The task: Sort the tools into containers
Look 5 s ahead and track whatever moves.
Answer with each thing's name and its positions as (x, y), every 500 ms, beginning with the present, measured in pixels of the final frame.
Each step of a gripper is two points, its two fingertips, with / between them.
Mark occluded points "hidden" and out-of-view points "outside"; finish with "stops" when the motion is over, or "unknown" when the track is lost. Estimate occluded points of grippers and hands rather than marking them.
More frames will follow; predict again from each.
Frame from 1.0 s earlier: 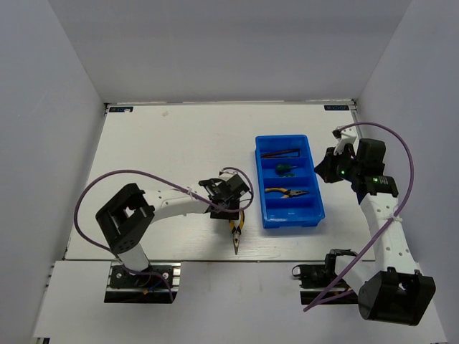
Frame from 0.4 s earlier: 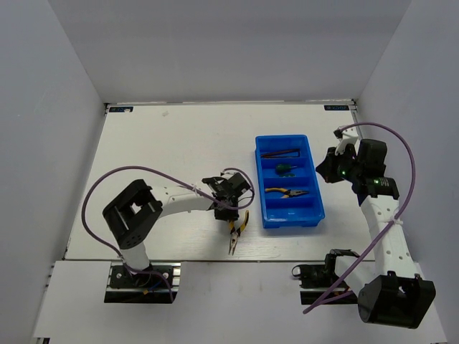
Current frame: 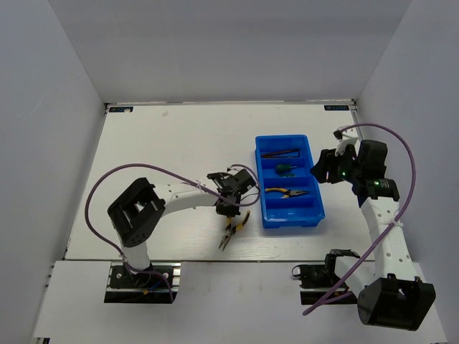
yellow-handled needle-nose pliers: (235, 227) (262, 176) (283, 173) (295, 173) (289, 180) (293, 189) stops
thin black and green screwdriver: hidden hidden (139, 202) (139, 202) (139, 202) (139, 202) (139, 202) (139, 202) (139, 202) (141, 200) (151, 198)
robot's left gripper: (230, 215)/(230, 215) (262, 160)/(262, 160) (285, 159)/(285, 159) (297, 158)/(297, 158) (289, 163)/(290, 163) (280, 166)/(292, 176) (201, 162)/(212, 160) (139, 197)/(152, 186) (133, 207)/(143, 199) (137, 201)/(142, 198) (144, 197)/(145, 196)
robot's right gripper: (311, 169)/(323, 167) (316, 169)/(316, 169) (324, 167)/(324, 167) (328, 166)/(328, 166) (328, 166)/(328, 166) (326, 166)/(328, 165) (318, 169)/(319, 168) (314, 170)/(317, 169) stops

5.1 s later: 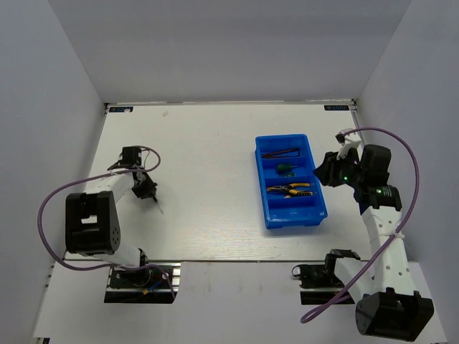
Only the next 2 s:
thin black and green screwdriver: (153, 197) (227, 162) (295, 178) hidden (293, 209)
robot's left gripper: (152, 194)/(154, 193) (237, 150)/(238, 151) (295, 184)/(296, 185) (296, 197)/(300, 205) (272, 176)/(287, 190)
robot's right gripper: (315, 170)/(322, 168) (322, 171)/(322, 171) (348, 166)/(348, 166) (349, 166)/(349, 166) (334, 166)/(345, 166)

